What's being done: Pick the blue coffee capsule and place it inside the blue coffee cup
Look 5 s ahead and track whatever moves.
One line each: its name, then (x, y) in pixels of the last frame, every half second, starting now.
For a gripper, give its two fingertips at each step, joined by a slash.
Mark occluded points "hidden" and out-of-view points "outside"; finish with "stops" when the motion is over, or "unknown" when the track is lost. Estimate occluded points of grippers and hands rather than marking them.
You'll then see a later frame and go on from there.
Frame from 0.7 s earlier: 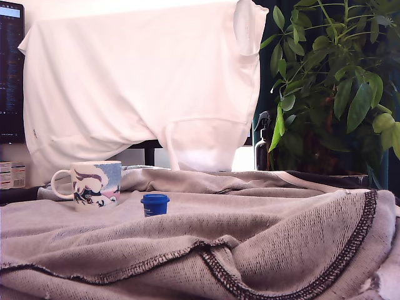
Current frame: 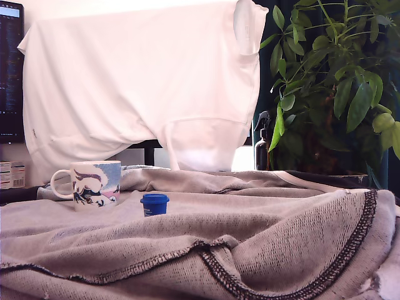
blue coffee capsule: (155, 207) (155, 207) (155, 207) (155, 207) hidden hidden hidden (153, 166) (118, 152) (91, 142) hidden
gripper: outside (14, 72)/(14, 72) (81, 110)/(89, 107) (117, 185)/(142, 182) (147, 204)/(177, 203) (158, 219)/(184, 218) (166, 219)/(177, 219) (166, 175)/(175, 174) (108, 126)/(119, 125) (96, 148)/(109, 147) (90, 146)/(117, 144)

